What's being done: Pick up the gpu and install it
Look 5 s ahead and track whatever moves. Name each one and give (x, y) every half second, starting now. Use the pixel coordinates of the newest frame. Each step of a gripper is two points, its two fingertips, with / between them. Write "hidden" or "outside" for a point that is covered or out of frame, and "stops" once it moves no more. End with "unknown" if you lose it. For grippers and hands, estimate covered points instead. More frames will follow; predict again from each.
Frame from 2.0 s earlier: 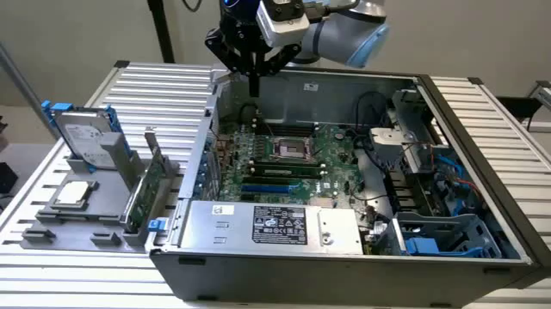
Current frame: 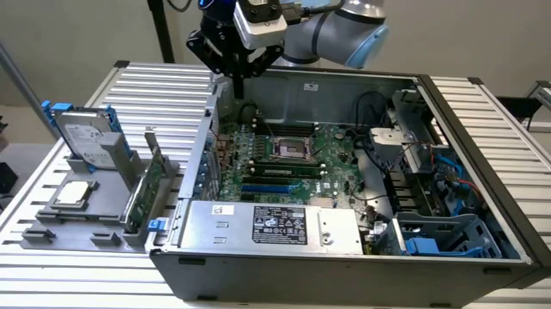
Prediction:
gripper: (240, 96)/(240, 96) (225, 98)/(225, 98) (210, 100)/(210, 100) (194, 102)/(194, 102) (179, 104)/(178, 104) (163, 106)/(163, 106) (148, 109)/(148, 108) (132, 111)/(132, 111) (119, 114)/(119, 114) (110, 118)/(110, 118) (108, 119)/(108, 119)

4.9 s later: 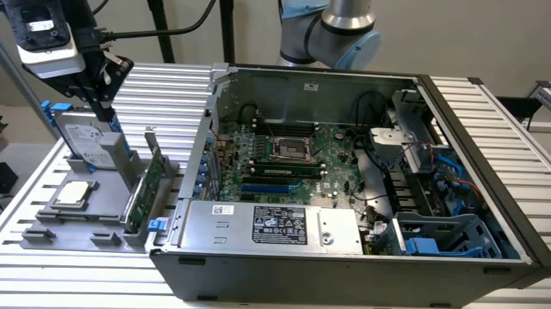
gripper: (108, 119)/(108, 119) (108, 119)/(108, 119) (108, 119)/(108, 119) (111, 120)/(105, 119) (118, 120)/(98, 119) (122, 120)/(92, 118) (124, 125)/(94, 124) (125, 131)/(96, 129) (127, 137)/(97, 135) (128, 143)/(99, 141) (129, 149)/(100, 148)

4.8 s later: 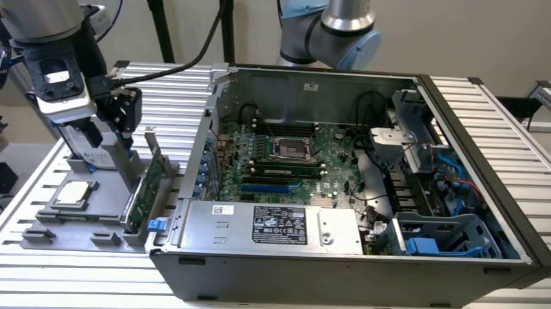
gripper: (128, 147)/(99, 145) (130, 153)/(101, 151) (135, 158)/(107, 156) (141, 162)/(113, 160) (146, 166)/(119, 165) (148, 170)/(121, 168) (149, 174)/(122, 173) (150, 178)/(124, 177) (151, 182)/(125, 181) (153, 186)/(127, 184) (154, 187)/(129, 184)

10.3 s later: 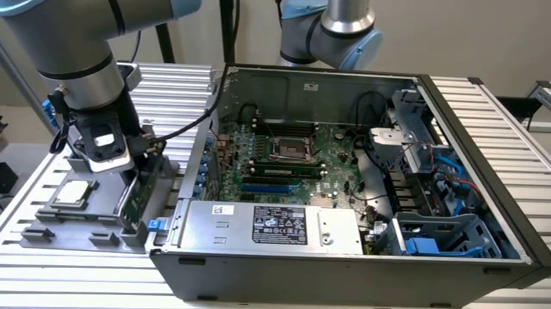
green graphics card: (140, 183) (138, 176) (135, 169) (133, 162) (131, 155) (133, 145) (139, 135) (148, 124) (157, 113) (171, 108) (189, 107)
gripper: (145, 182)/(135, 181) (142, 176)/(132, 176) (139, 168)/(128, 167) (136, 159)/(125, 158) (136, 148)/(124, 148) (140, 137)/(128, 137) (146, 125)/(134, 124) (153, 112)/(140, 111) (166, 98)/(152, 97) (180, 88)/(167, 87) (198, 88)/(185, 87)

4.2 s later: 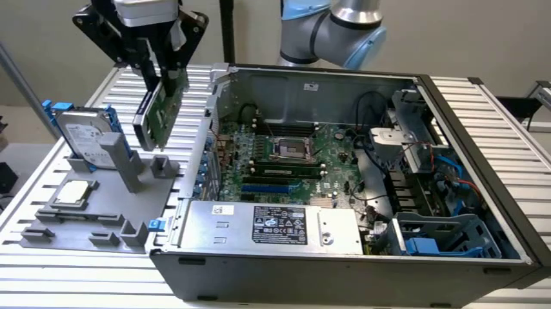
green graphics card: (161, 108) (178, 107) (195, 107) (213, 106) (230, 107) (249, 110) (267, 113) (282, 116) (292, 119) (302, 123) (311, 125)
gripper: (171, 93)/(158, 92) (188, 88)/(174, 87) (206, 88)/(192, 87) (224, 89)/(210, 88) (242, 91)/(228, 90) (260, 95)/(246, 94) (276, 99)/(264, 99) (288, 103)/(276, 102) (296, 106)/(284, 105) (305, 109)/(293, 109) (314, 111)/(302, 111)

